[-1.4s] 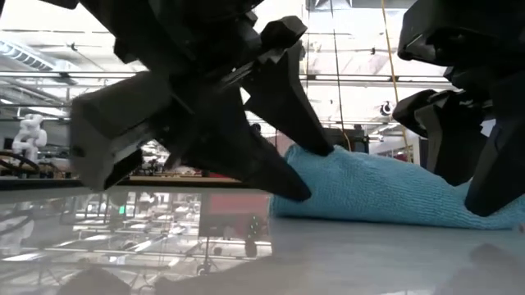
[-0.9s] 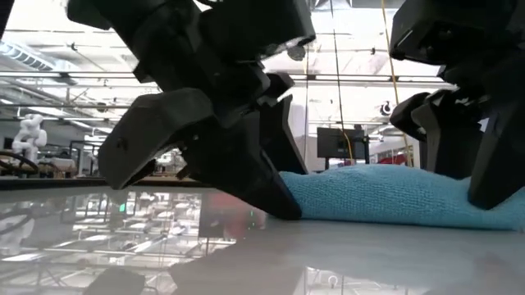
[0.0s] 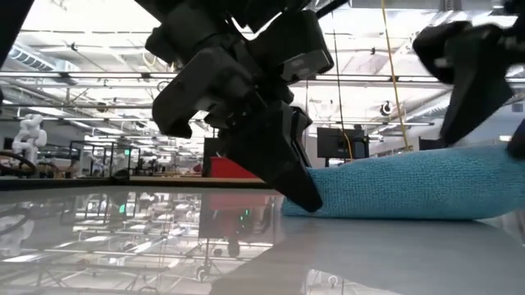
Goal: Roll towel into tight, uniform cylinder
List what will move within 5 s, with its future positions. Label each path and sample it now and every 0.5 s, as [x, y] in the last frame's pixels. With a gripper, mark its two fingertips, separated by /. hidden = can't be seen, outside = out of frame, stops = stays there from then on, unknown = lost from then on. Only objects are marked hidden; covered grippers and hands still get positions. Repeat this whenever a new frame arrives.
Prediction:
rolled blue towel: [412, 185] [390, 187] [367, 189] [342, 190] [304, 187] [273, 184] [269, 184] [266, 183] stops
robot's left gripper: [304, 226]/[301, 227] [289, 226]/[284, 227] [282, 188]/[261, 192] [202, 101]/[162, 93] [124, 62]/[49, 42] [90, 72]/[11, 65] [128, 60]/[86, 65] [134, 58]/[117, 62] [148, 48]/[131, 36] [165, 75]/[150, 61] [175, 88]/[164, 75]
robot's right gripper: [510, 147]/[448, 136] [468, 222]/[433, 206] [462, 225]/[434, 212] [390, 214]/[374, 201] [327, 204]/[318, 195] [302, 186]/[294, 178] [314, 119]/[302, 119] [390, 55]/[372, 66] [447, 20]/[425, 39] [448, 55]/[423, 72] [428, 67]/[415, 76]

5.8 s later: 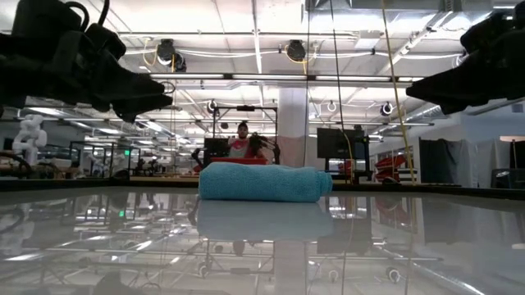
robot's left gripper: [170, 98]/[161, 86] [167, 131]/[160, 125] [156, 121]/[152, 119] [147, 127]/[143, 124] [147, 127]/[144, 124] [149, 119]/[145, 114] stops
robot's right gripper: [412, 88]/[406, 92] [398, 110]/[397, 114] stops

